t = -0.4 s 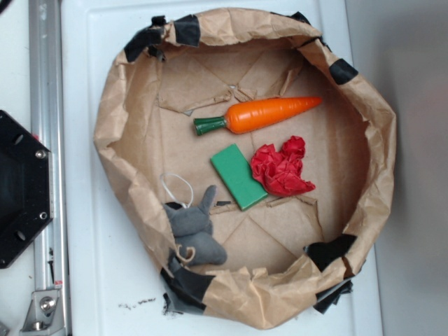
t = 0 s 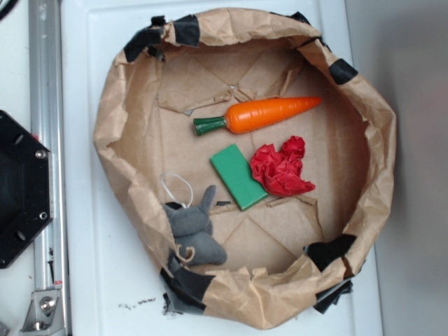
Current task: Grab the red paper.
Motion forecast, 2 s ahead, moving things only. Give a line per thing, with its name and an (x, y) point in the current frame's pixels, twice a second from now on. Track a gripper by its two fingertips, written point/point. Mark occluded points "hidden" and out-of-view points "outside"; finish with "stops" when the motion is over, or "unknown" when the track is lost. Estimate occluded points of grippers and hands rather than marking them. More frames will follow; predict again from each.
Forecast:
crumpled red paper: (282, 168) (282, 168) (284, 168) (268, 168) (242, 165)
green block: (239, 176) (239, 176) (239, 176) (227, 180) (212, 175)
robot's right gripper: outside (169, 87)/(177, 172) (281, 109)/(286, 173) (270, 143)/(266, 200) (244, 141)/(237, 189)

